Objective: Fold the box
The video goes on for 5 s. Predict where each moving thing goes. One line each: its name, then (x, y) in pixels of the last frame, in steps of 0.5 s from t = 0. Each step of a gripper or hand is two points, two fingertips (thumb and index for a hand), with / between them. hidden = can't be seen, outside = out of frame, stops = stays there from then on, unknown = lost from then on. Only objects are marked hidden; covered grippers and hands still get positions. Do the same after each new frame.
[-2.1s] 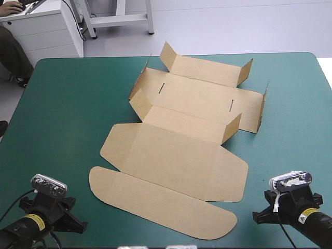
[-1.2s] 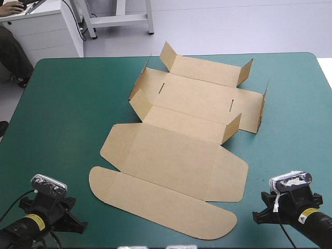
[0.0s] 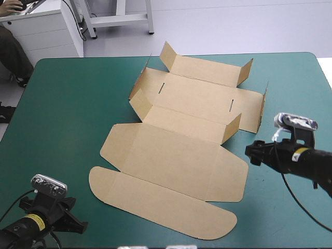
brown cardboard box: (180, 143) (180, 143) (180, 143) (181, 144) (185, 147) (198, 138) (203, 127) (180, 139) (177, 153) (179, 158) (182, 162)
left gripper: (73, 200)/(85, 224) (73, 200)/(85, 224) (73, 200)/(85, 224) (73, 200)/(85, 224) (73, 200)/(85, 224) (70, 190)/(78, 206) (62, 171)/(66, 174) (55, 164)/(59, 166) stops
right gripper: (252, 161)/(266, 156) (230, 130)/(251, 135) (224, 126)/(245, 136) (227, 128)/(240, 134) (232, 126)/(234, 127) (231, 99)/(234, 98) (219, 69)/(221, 67) (188, 83)/(188, 80) (176, 98)/(177, 95) (196, 87)/(204, 82) (218, 75)/(234, 69)
human hand: (17, 2)/(22, 5) (18, 2)/(23, 5) (15, 1)/(21, 3) outside (8, 1)/(14, 4) (17, 2)/(23, 6) stops

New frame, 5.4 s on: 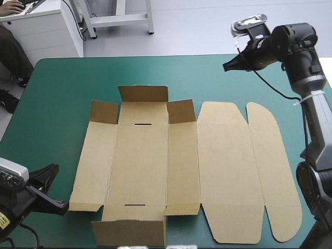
left gripper: (55, 164)/(59, 167) (55, 166)/(59, 168) (55, 167)/(59, 170) (62, 155)/(65, 158) (74, 133)/(75, 137) (75, 114)/(75, 121) (39, 112)/(41, 124) (62, 133)/(60, 143) (84, 153)/(79, 162) (103, 166)/(95, 175) (107, 175)/(103, 177)
right gripper: (237, 65)/(258, 58) (251, 103)/(271, 97) (265, 141)/(285, 136) (272, 160)/(292, 156) (274, 166)/(294, 162) (276, 170)/(296, 166) (275, 168)/(296, 164) (275, 167)/(295, 164) stops
human hand: (18, 3)/(24, 6) (18, 3)/(24, 6) (19, 3)/(24, 7) (19, 4)/(24, 7) (19, 4)/(24, 7) (19, 4)/(24, 7) (17, 3)/(23, 6) (12, 2)/(18, 4) (7, 1)/(12, 3) outside outside

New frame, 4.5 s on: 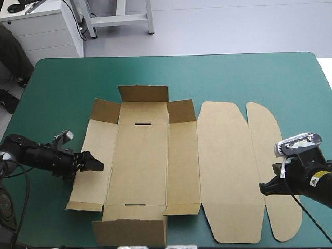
brown cardboard box: (184, 166) (185, 166) (187, 165) (186, 162) (185, 159) (185, 156) (184, 164) (184, 173) (183, 179) (179, 175) (178, 175)
left gripper: (104, 167)/(95, 175) (107, 175)/(103, 178) (104, 180)/(103, 181) (111, 152)/(110, 153) (117, 125)/(118, 124) (124, 99)/(125, 97) (135, 104)/(137, 101) (147, 109)/(148, 106) (155, 112)/(156, 109) (151, 110)/(152, 107) (151, 111)/(152, 108)
right gripper: (274, 167)/(295, 163) (273, 167)/(295, 163) (272, 166)/(294, 163) (278, 162)/(301, 159) (284, 158)/(307, 154) (289, 154)/(313, 149) (290, 154)/(313, 150) (290, 155)/(314, 151) (290, 155)/(314, 151) (290, 153)/(314, 149) (289, 146)/(314, 144)

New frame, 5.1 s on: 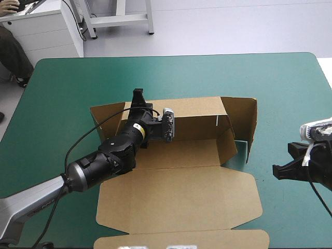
left gripper: (151, 111)/(152, 108) (153, 112)/(154, 109) (155, 114)/(156, 110) (155, 114)/(156, 111) (156, 114)/(157, 111) (156, 114)/(157, 111) (156, 114)/(157, 111) (156, 114)/(157, 111) (156, 114)/(157, 111) (157, 114)/(158, 111) (159, 116)/(160, 110)
right gripper: (289, 145)/(314, 143) (274, 119)/(295, 116) (259, 94)/(277, 90) (255, 88)/(273, 87) (251, 89)/(268, 90) (246, 113)/(254, 115) (238, 134)/(242, 136) (230, 145)/(233, 148) (220, 142)/(223, 144) (218, 135)/(224, 134) (226, 128)/(239, 124)

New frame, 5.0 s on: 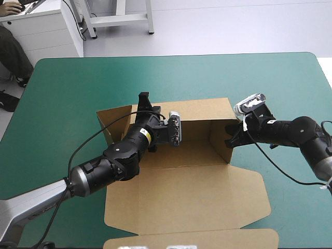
brown cardboard box: (184, 177) (189, 176) (199, 172) (200, 172) (200, 172) (200, 171) (202, 173) (206, 169) (207, 160) (202, 150) (202, 150)
left gripper: (158, 115)/(159, 110) (175, 132)/(176, 101) (189, 145)/(192, 102) (182, 145)/(177, 105) (150, 115)/(131, 78) (96, 99)/(71, 89) (86, 133)/(58, 124) (78, 142)/(48, 131) (78, 140)/(49, 129) stops
right gripper: (226, 129)/(239, 124) (232, 123)/(240, 120) (240, 117)/(245, 117) (241, 117)/(245, 117) (241, 118)/(245, 117) (241, 118)/(246, 118) (242, 120)/(246, 119) (247, 115)/(251, 114) (237, 104)/(243, 102) (231, 98)/(242, 97) (232, 90)/(246, 88)
human hand: (17, 4)/(22, 7) (17, 3)/(22, 6) (16, 3)/(22, 6) (6, 1)/(10, 2) (7, 1)/(12, 2) (7, 1)/(12, 2) stops

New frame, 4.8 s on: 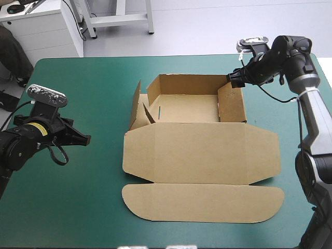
brown cardboard box: (202, 150) (202, 150) (202, 150) (206, 144) (214, 134) (222, 123) (220, 123) (217, 122) (215, 122) (214, 124) (213, 126)
left gripper: (78, 139)/(49, 128) (79, 138)/(49, 128) (79, 138)/(49, 127) (80, 136)/(51, 126) (83, 133)/(55, 124) (86, 130)/(59, 121) (96, 125)/(78, 118) (106, 121)/(97, 115) (116, 116)/(115, 111) (129, 109)/(123, 103) (142, 103)/(132, 95)
right gripper: (232, 87)/(245, 85) (231, 96)/(246, 94) (230, 105)/(248, 103) (237, 102)/(253, 101) (250, 92)/(260, 91) (262, 81)/(268, 80) (266, 78)/(272, 77) (270, 75)/(276, 74) (271, 74)/(277, 72) (263, 76)/(268, 74) (254, 78)/(259, 76)
human hand: (8, 1)/(13, 2) (12, 2)/(17, 4) (16, 3)/(22, 6) outside outside outside outside outside (43, 8)/(47, 16) (31, 6)/(35, 11) (18, 3)/(24, 6)

